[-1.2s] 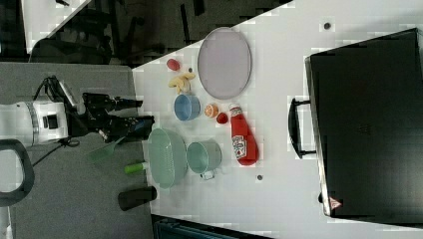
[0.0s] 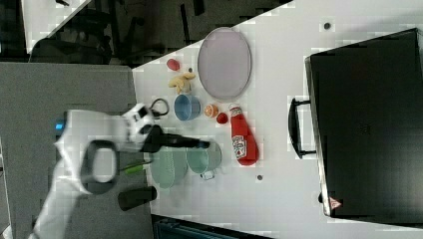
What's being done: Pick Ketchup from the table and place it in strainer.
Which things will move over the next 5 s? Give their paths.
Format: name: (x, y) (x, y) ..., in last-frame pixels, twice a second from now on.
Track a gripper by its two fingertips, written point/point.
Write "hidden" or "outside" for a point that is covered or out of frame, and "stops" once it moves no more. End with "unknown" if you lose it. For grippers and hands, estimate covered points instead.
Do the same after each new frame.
red ketchup bottle: (243, 137) (243, 137) (243, 137) (242, 137) (236, 137) (204, 140) (172, 143) (144, 146) (139, 155) (147, 159) (160, 161)
black robot gripper: (197, 142)/(209, 145) (215, 139)/(226, 142) (232, 136)/(244, 139) (238, 136)/(251, 139) (235, 138)/(249, 140) (204, 142)/(216, 144) (172, 145)/(183, 147) (143, 150)/(154, 152) (139, 160)/(149, 161) (134, 155)/(145, 157) (129, 142)/(140, 147)

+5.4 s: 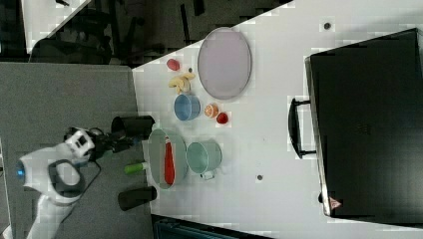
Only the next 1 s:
black robot gripper: (125, 133)/(136, 140) (133, 117)/(147, 136) (134, 117)/(153, 145)

